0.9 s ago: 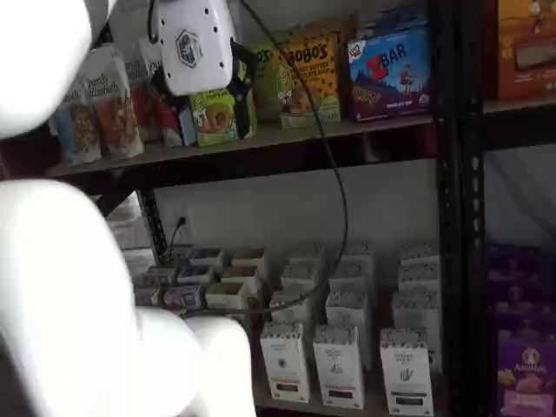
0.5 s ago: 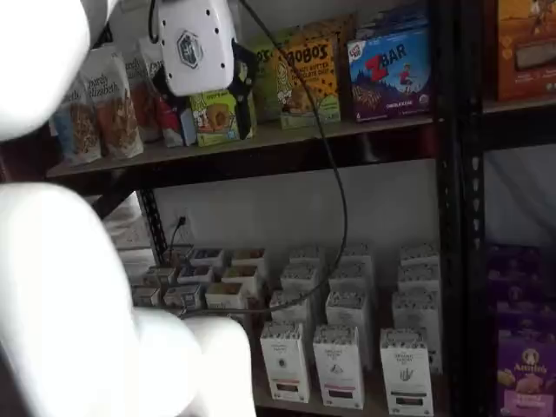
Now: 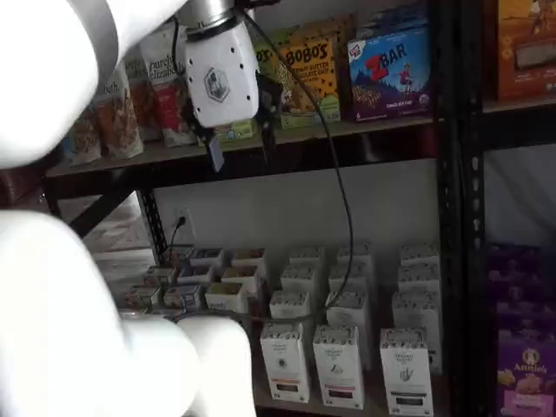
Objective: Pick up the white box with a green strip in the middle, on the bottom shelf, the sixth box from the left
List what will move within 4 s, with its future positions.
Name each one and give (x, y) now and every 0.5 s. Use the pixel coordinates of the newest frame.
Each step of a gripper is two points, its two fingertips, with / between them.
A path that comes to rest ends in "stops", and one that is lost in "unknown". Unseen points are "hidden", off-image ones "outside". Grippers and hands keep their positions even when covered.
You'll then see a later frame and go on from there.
gripper: (220, 163)/(268, 155) (252, 216)/(297, 210) (270, 272)/(312, 271) (284, 317)/(324, 317) (304, 344)/(343, 344) (318, 350)/(356, 350) (329, 346)/(366, 347) (347, 344)/(383, 344) (359, 338)/(394, 338)

